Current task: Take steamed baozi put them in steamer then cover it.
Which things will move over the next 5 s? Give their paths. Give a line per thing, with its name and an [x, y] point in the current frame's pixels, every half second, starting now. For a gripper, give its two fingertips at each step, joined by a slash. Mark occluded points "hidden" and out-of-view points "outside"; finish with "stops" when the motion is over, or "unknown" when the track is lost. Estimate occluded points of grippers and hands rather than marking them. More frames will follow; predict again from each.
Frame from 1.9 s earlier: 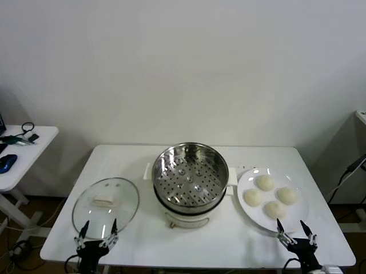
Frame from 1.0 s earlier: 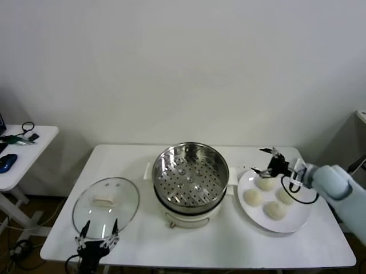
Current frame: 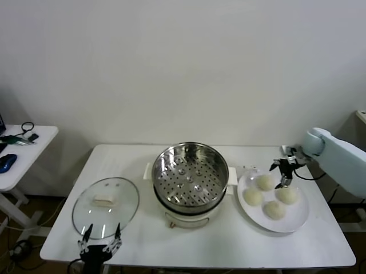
white steamed baozi: [265, 183] [265, 181] [263, 171] [232, 143] [205, 153] [196, 160] [192, 163] stops
robot's left gripper: [92, 223]/[118, 222] [93, 225]/[119, 224] [96, 224]/[122, 224] [99, 224]/[126, 224] [98, 223]/[125, 223] [99, 223]/[126, 222] [100, 223]/[126, 223] [99, 221]/[126, 221] [97, 222]/[123, 222] stops
robot's right gripper: [268, 173]/[273, 191] [267, 177]/[270, 191] [261, 161]/[266, 174] [218, 132]/[231, 144] [193, 154]/[209, 159] [185, 160]/[201, 163] [190, 147]/[210, 155] [244, 144]/[257, 163] [260, 174]/[265, 195] [258, 186]/[262, 206] [254, 189]/[256, 204]

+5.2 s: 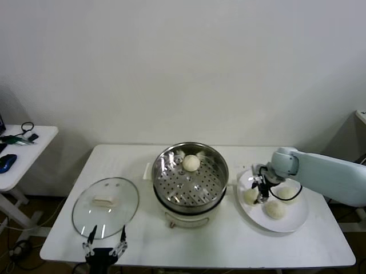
white steamed baozi: [252, 196] [227, 184] [203, 171] [180, 165] [170, 176] stops
white steamed baozi: [276, 210] [276, 210] [276, 210] [276, 210] [276, 210] [276, 210] [276, 210] [276, 210] [276, 210] [276, 209] [257, 174]
robot's right gripper: [253, 189]/[255, 203] [252, 163]/[256, 177] [209, 142]/[212, 157] [176, 162]/[179, 177] [171, 165]/[174, 186] [213, 144]/[218, 165] [269, 171]/[276, 192] [280, 195]/[286, 217] [277, 200]/[281, 221] [276, 200]/[279, 217] [256, 157]/[265, 174]

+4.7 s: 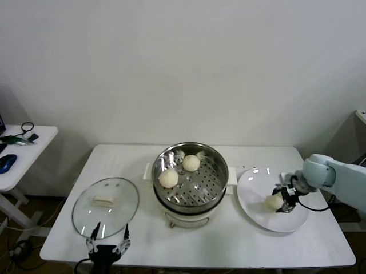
white steamed baozi: [274, 203] [245, 154] [209, 177] [192, 193] [189, 196] stops
white steamed baozi: [287, 195] [287, 195] [287, 195] [287, 195] [287, 195] [287, 195] [287, 195] [287, 195] [287, 195] [286, 189] [252, 149]
robot's left gripper: [100, 221]/[127, 222] [100, 220]/[127, 221] [93, 220]/[121, 220] [91, 222]/[119, 222] [92, 222]/[120, 222] [94, 221]/[121, 222] [95, 222]/[122, 222] [95, 225]/[122, 225] [97, 226]/[124, 227] [98, 226]/[126, 227] [98, 223]/[126, 224]
robot's right gripper: [272, 191]/[277, 208] [232, 145]/[246, 160] [191, 173]/[210, 180] [181, 194]/[200, 197] [178, 190]/[201, 194] [233, 143]/[252, 159] [282, 163]/[293, 183] [290, 180]/[298, 200] [288, 187]/[294, 203] [286, 179]/[290, 194] [248, 141]/[252, 158]

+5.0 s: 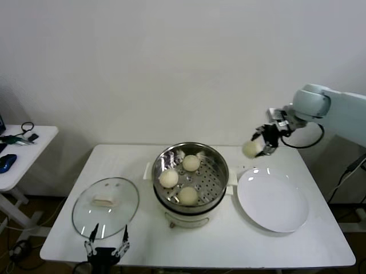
white steamed baozi: [252, 149] [213, 162] [209, 171] [206, 179] stops
robot's left gripper: [98, 223]/[126, 224] [95, 222]/[123, 223] [95, 222]/[123, 223] [91, 222]/[119, 222] [82, 213]/[111, 212] [70, 204]/[100, 202] [65, 200]/[95, 198] [67, 194]/[91, 201] [91, 200]/[99, 210] [95, 193]/[101, 203] [97, 187]/[102, 197]
robot's right gripper: [248, 141]/[252, 158] [214, 155]/[218, 172] [208, 169]/[212, 186] [208, 156]/[212, 178] [227, 117]/[218, 137] [256, 121]/[239, 134] [286, 163]/[265, 170] [293, 198]/[272, 200] [296, 211]/[274, 212] [299, 218]/[276, 218] [298, 221]/[276, 220]

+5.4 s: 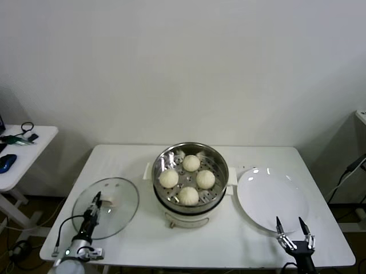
glass lid with white handle: [106, 208] [94, 190] [92, 171] [140, 168] [179, 170] [189, 172] [191, 175] stops
robot's left gripper: [99, 191]/[102, 195] [93, 186]/[94, 187] [81, 153]/[82, 155] [133, 148]/[134, 150] [174, 149]/[174, 151] [187, 151]/[187, 152] [187, 154]/[187, 156] [186, 155]/[186, 156] [187, 153]/[188, 161] [173, 148]/[182, 164] [124, 155]/[146, 168]

